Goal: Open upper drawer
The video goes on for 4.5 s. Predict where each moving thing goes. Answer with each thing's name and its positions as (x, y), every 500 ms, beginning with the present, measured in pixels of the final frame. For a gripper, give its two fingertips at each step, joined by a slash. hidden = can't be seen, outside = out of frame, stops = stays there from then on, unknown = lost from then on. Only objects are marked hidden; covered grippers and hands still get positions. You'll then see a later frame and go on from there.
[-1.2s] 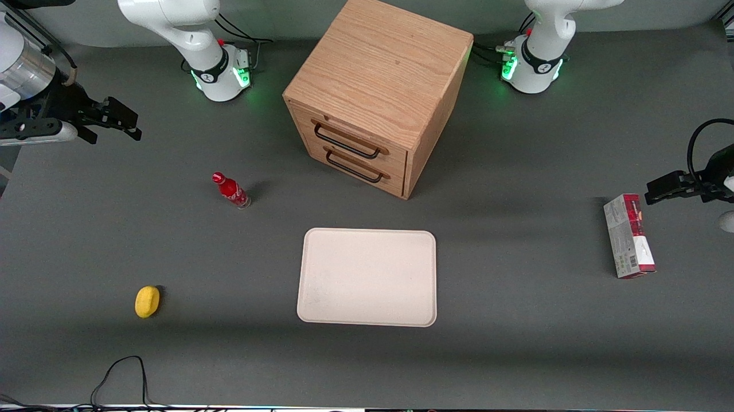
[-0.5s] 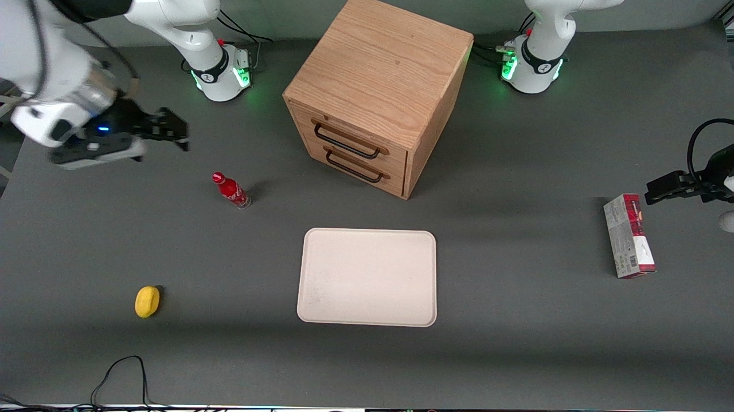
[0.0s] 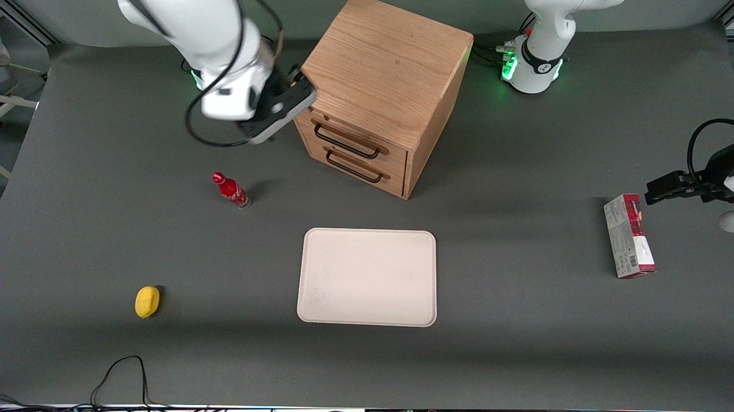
wooden upper drawer with black handle: (370, 100) (370, 100) (370, 100) (370, 100) (357, 124) (338, 157) (326, 177) stops
gripper: (271, 137)/(307, 110) (305, 138)/(328, 102) (325, 167)/(341, 132) (333, 174)/(348, 142) (324, 194)/(339, 162) (290, 250)/(307, 217) (274, 271)/(293, 236) (196, 272)/(226, 237) (127, 203)/(171, 189) (98, 154)/(141, 150)

